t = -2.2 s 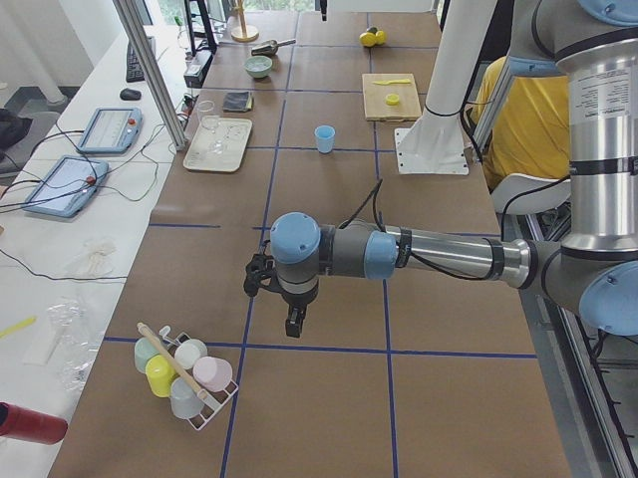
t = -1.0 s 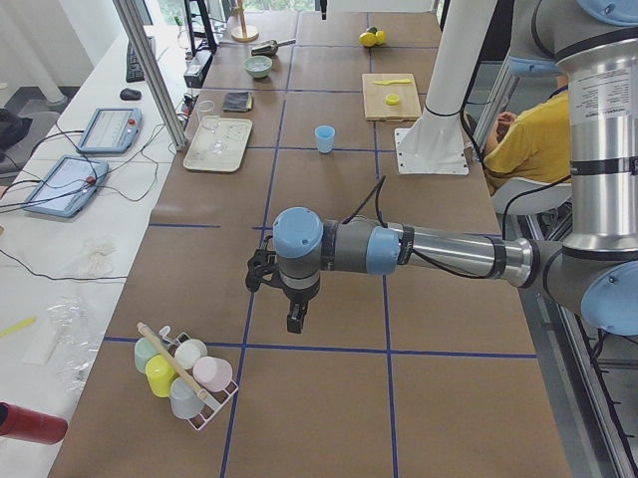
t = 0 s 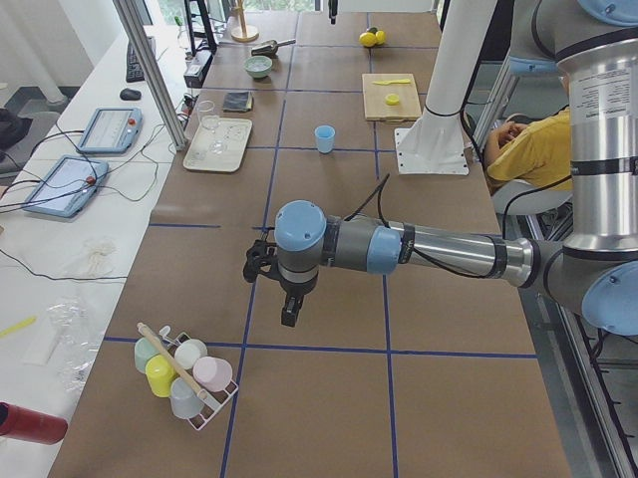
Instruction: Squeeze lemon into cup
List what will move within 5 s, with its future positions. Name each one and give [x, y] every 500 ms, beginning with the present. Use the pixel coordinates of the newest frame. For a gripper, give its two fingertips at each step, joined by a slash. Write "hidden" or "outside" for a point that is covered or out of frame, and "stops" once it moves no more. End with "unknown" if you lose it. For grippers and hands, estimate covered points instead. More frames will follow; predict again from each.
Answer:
robot's right gripper: [332, 26]/[330, 21] [344, 48]/[342, 43] [363, 70]/[360, 64] [381, 87]/[379, 78] [391, 99]/[391, 89] [390, 102]/[390, 91] stops

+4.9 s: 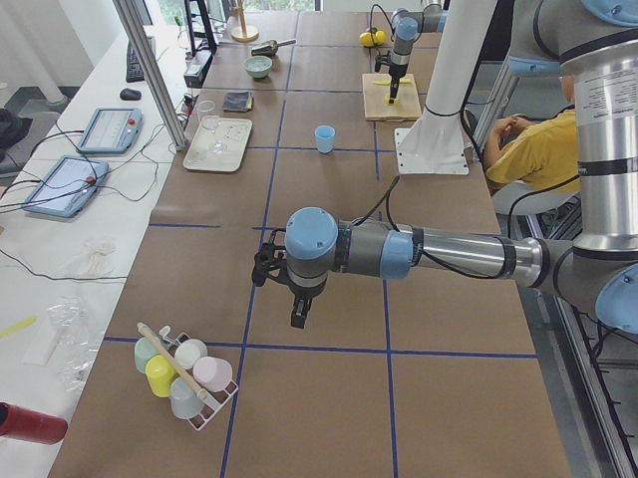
yellow lemon slice: [393, 98] [392, 98] [391, 98] [390, 93] [384, 94] [374, 98] [365, 101] [352, 109] [337, 120] [324, 130] [324, 130]
robot's right gripper: [391, 104]/[391, 96] [390, 103]/[391, 95] [389, 100]/[390, 96] [389, 95]/[389, 93] [387, 93]/[387, 91] [379, 95]/[379, 93] [358, 108]/[359, 106] [331, 121]/[333, 119] [324, 132]/[326, 130] stops

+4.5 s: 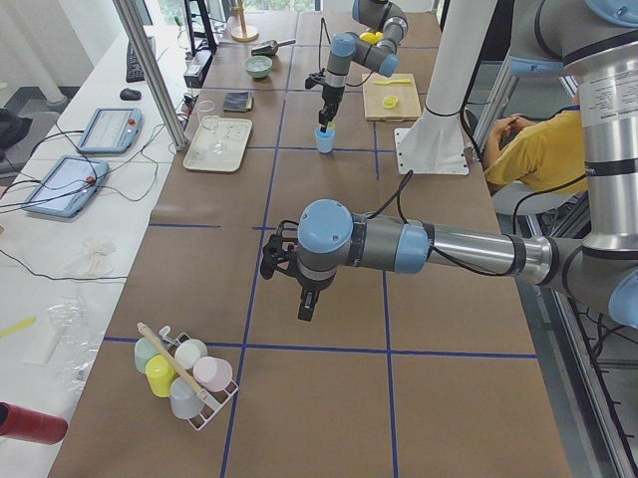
robot's left gripper: [306, 312]/[315, 276] [308, 313]/[317, 277] [310, 313]/[319, 277] [309, 312]/[318, 276] [303, 305]/[312, 270] [299, 274]/[306, 243] [296, 263]/[298, 237] [298, 259]/[300, 237] [299, 261]/[301, 242] [300, 262]/[302, 247] [301, 260]/[302, 253]
robot's right gripper: [323, 134]/[327, 130] [324, 134]/[329, 129] [324, 134]/[330, 128] [324, 134]/[331, 126] [330, 108]/[339, 101] [330, 80]/[336, 72] [327, 67]/[330, 58] [327, 66]/[329, 55] [327, 67]/[330, 58] stops

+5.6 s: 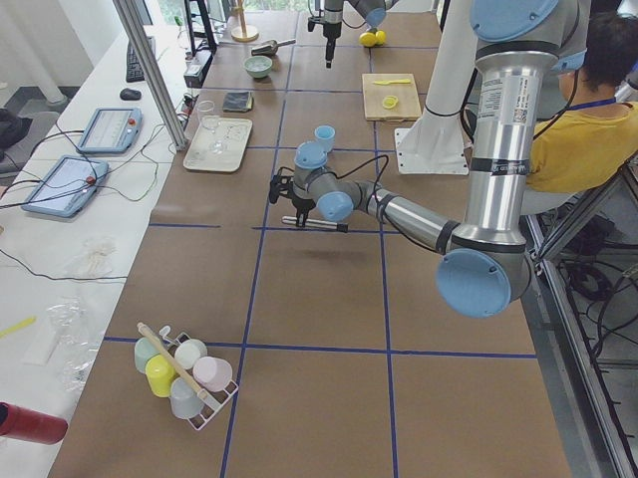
steel muddler with black tip: [315, 224] [313, 178] [311, 131] [309, 84] [308, 92] [308, 104] [309, 111] [313, 113] [317, 115] [319, 111] [319, 103]
robot's left gripper: [300, 227]/[301, 220] [295, 169]/[297, 163] [288, 108]/[291, 102] [298, 81]/[303, 75] [297, 86]/[301, 80] [294, 103]/[298, 97] [298, 109]/[301, 103] [297, 113]/[300, 107] [305, 112]/[308, 107] [311, 113]/[315, 108] [312, 108]/[315, 103]

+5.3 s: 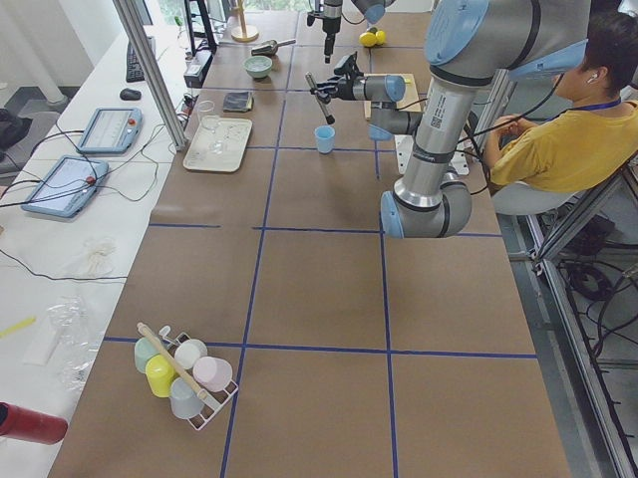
steel muddler with black tip: [320, 99] [311, 91] [310, 132] [311, 180] [312, 219] [315, 245] [317, 260] stops
robot's left gripper: [310, 92]/[314, 87] [300, 81]/[305, 77] [294, 111]/[300, 107] [291, 174]/[296, 168] [299, 235]/[302, 228] [301, 262]/[302, 255] [302, 268]/[302, 261] [301, 267]/[302, 260] [304, 265]/[305, 258] [305, 266]/[306, 259] [303, 269]/[306, 251]
robot's right gripper: [327, 65]/[330, 56] [327, 65]/[330, 56] [327, 65]/[330, 57] [327, 65]/[330, 57] [327, 65]/[330, 56] [327, 64]/[330, 55] [325, 48]/[327, 39] [325, 42]/[327, 34] stops

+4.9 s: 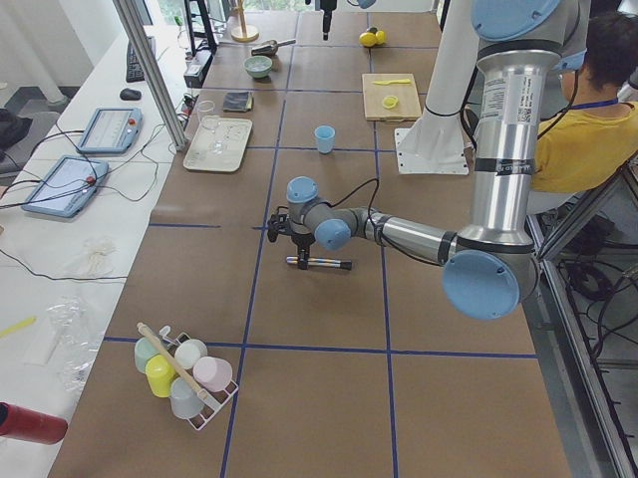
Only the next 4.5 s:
robot's left gripper: [304, 268]/[306, 255] [294, 259]/[300, 236] [268, 286]/[282, 259] [277, 317]/[290, 284] [281, 338]/[296, 303] [283, 353]/[296, 317] [285, 355]/[297, 319] [286, 356]/[298, 320] [281, 356]/[291, 319] [277, 353]/[286, 317]
robot's right gripper: [325, 42]/[327, 34] [325, 39]/[327, 31] [329, 27]/[330, 19] [333, 18]/[332, 10] stops

